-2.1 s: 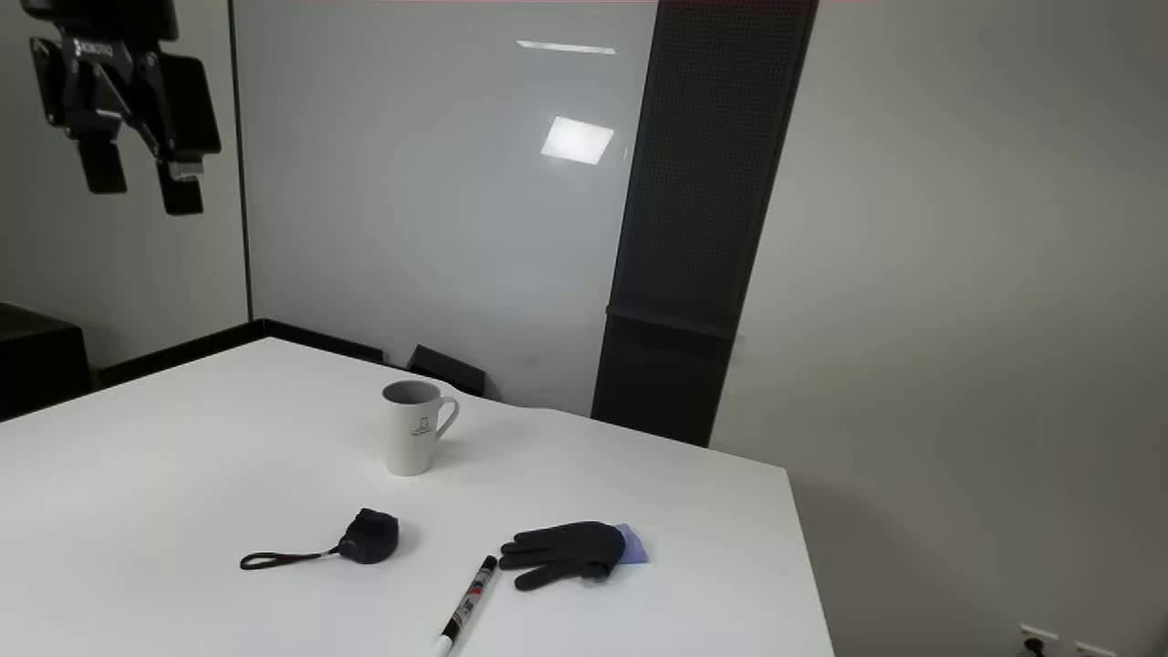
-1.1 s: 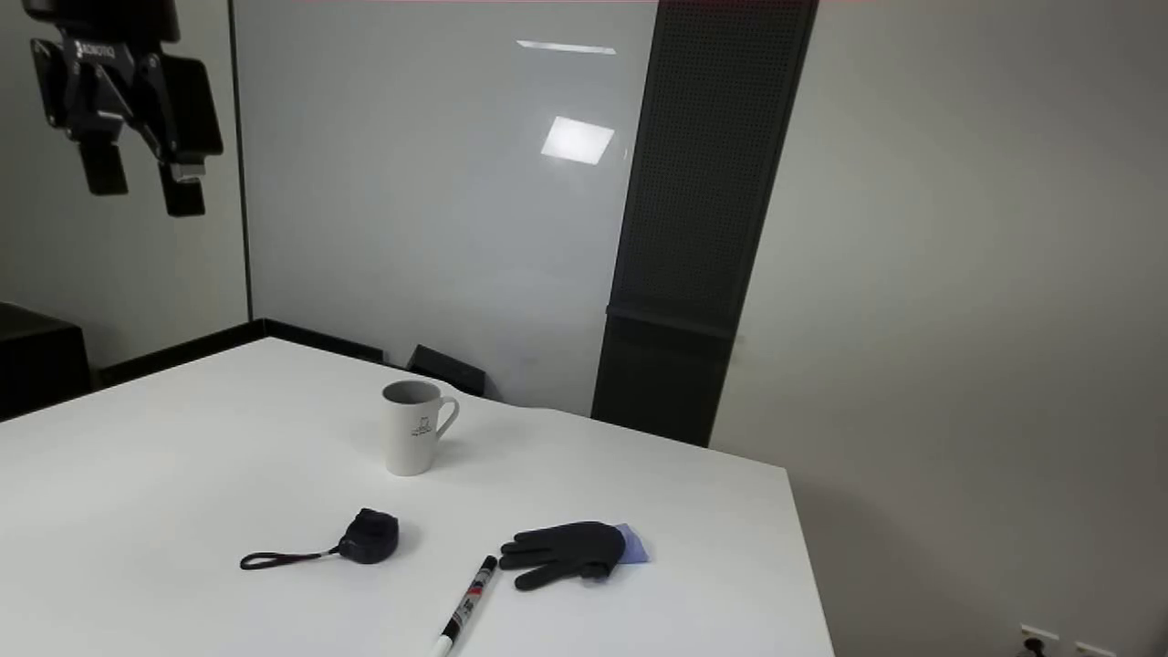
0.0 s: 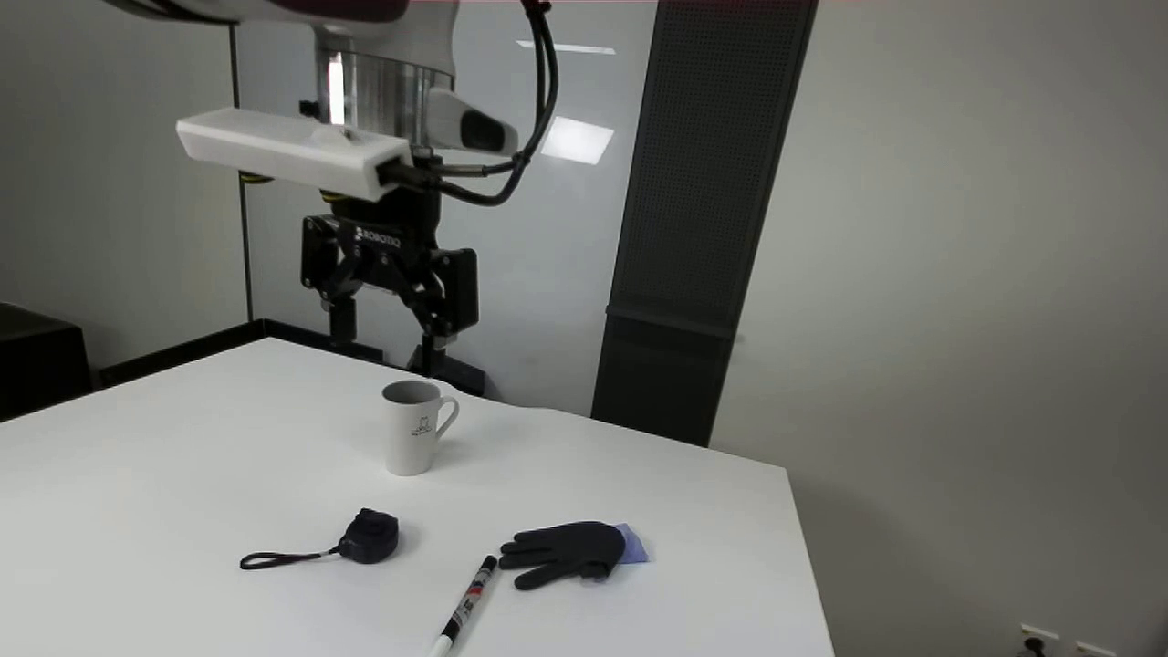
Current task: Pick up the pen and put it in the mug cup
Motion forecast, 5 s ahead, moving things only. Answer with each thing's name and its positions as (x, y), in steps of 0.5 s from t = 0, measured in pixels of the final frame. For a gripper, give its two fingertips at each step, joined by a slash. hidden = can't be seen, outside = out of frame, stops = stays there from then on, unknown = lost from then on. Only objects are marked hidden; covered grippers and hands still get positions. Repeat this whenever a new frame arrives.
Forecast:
black two-finger gripper: (343, 343)/(431, 372) (398, 396)/(486, 426) (422, 435)/(510, 463) (429, 458)/(517, 487) (430, 464)/(518, 492) (435, 508)/(521, 534) (431, 557)/(515, 587) (422, 582)/(502, 612) (416, 599)/(490, 629) (410, 616)/(478, 647) (421, 631)/(464, 653)

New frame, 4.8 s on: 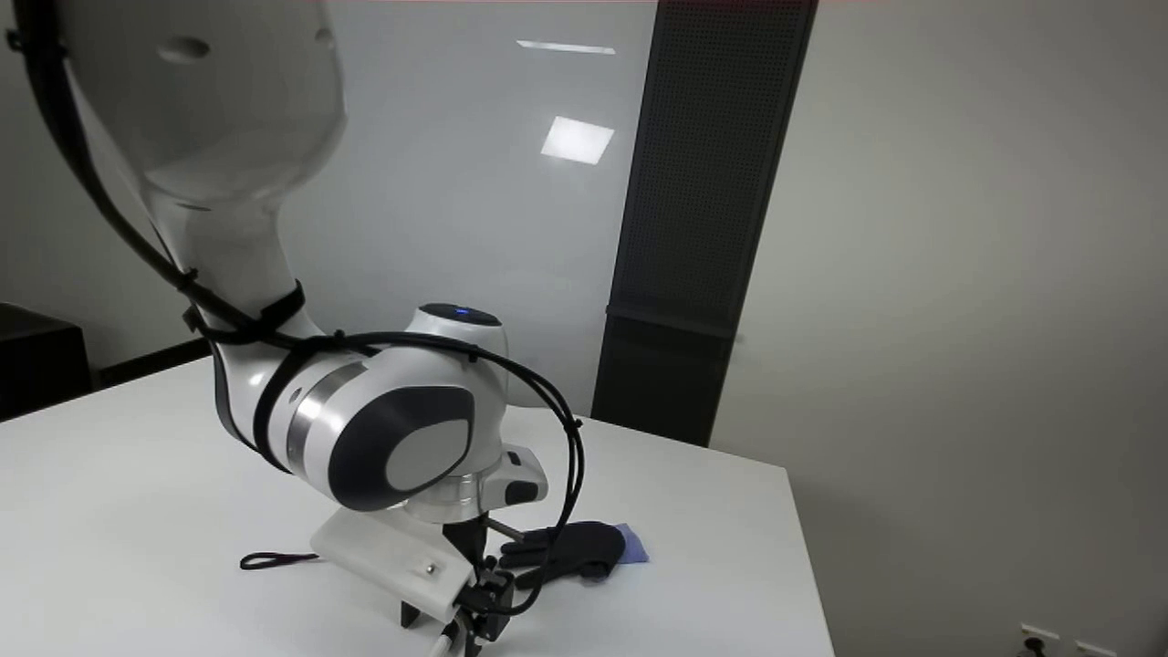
white marker pen with black cap: (464, 610) (468, 607) (491, 586) (509, 556) (505, 488) (502, 420) (489, 366) (449, 351) (419, 339) (407, 337) (402, 350)
black glove with blue cuff: (573, 553) (577, 553) (595, 552) (610, 551) stops
black two-finger gripper: (407, 626)/(471, 655) (439, 630)/(461, 644) (460, 603)/(477, 618) (476, 568)/(488, 582) (477, 496)/(484, 508) (478, 423)/(480, 434) (468, 364)/(465, 373) (431, 343)/(425, 351) (403, 330)/(396, 338) (393, 325)/(385, 332) (389, 336)/(381, 343)

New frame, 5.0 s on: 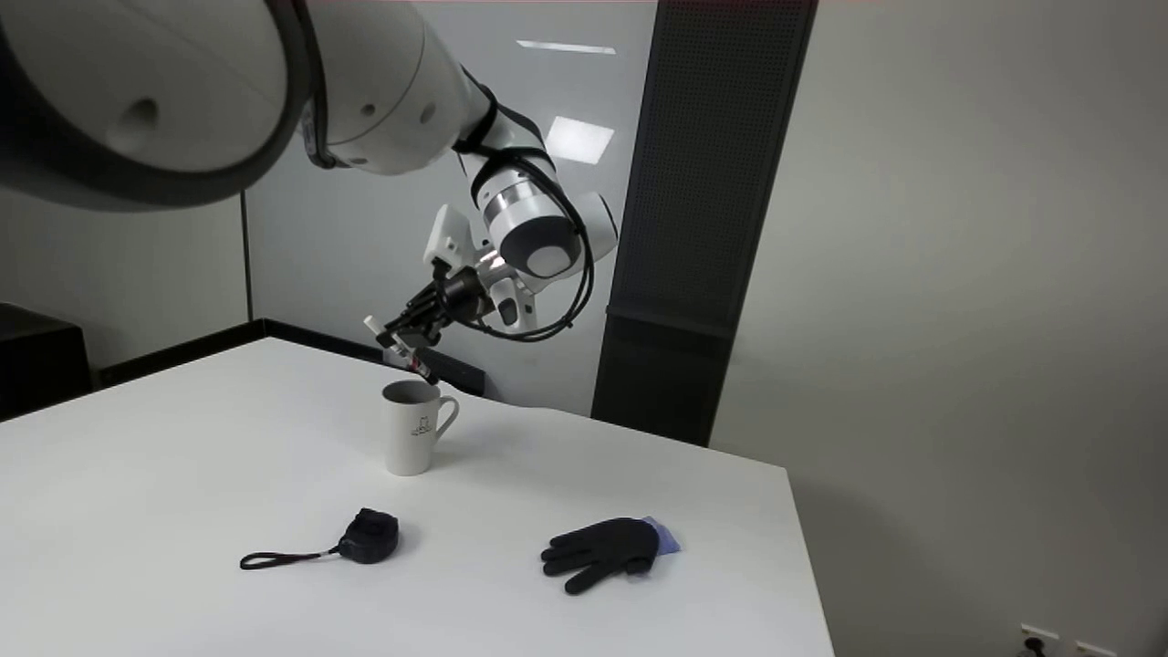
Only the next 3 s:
white marker pen with black cap: (402, 350) (402, 357) (404, 374) (405, 393) (412, 418) (416, 428) (416, 429)
black two-finger gripper: (389, 336)/(381, 343) (389, 343)/(381, 350) (394, 357)/(387, 364) (396, 373)/(387, 380) (414, 368)/(391, 376) (430, 356)/(407, 341) (456, 352)/(428, 329)

